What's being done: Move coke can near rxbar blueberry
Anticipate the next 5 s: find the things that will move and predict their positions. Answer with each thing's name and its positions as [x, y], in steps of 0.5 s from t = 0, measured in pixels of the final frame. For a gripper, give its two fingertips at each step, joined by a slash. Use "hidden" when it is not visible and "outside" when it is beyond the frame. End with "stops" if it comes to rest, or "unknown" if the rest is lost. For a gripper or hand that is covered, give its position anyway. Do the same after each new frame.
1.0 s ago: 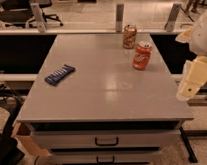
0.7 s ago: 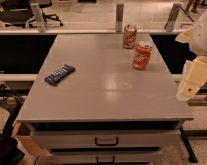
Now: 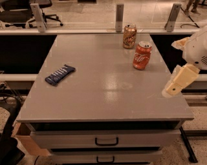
red coke can: [142, 55] [142, 55] [142, 55] [142, 55] [142, 55] [142, 55] [142, 55] [141, 55] [139, 55] [138, 55] [137, 54]
robot gripper: [165, 95]/[172, 44] [153, 85]/[169, 46] [149, 71]/[175, 41] [148, 68]/[175, 39] [143, 69]/[171, 43] [135, 69]/[163, 48] [131, 66]/[158, 47] [133, 61]/[151, 49] [134, 57]/[144, 50] [133, 57]/[143, 50] [133, 56]/[143, 50]

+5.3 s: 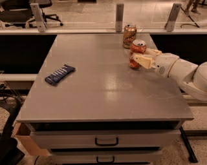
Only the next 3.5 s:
red coke can: [137, 54] [129, 58] [121, 61] [102, 72] [81, 82] [66, 89] [60, 91] [60, 91]
robot gripper: [133, 56]/[142, 49] [124, 60]/[134, 53] [116, 63]/[125, 56] [97, 76]/[107, 67] [75, 87]/[86, 76] [61, 95]/[70, 82] [56, 97]/[66, 84] [56, 97]/[66, 84]

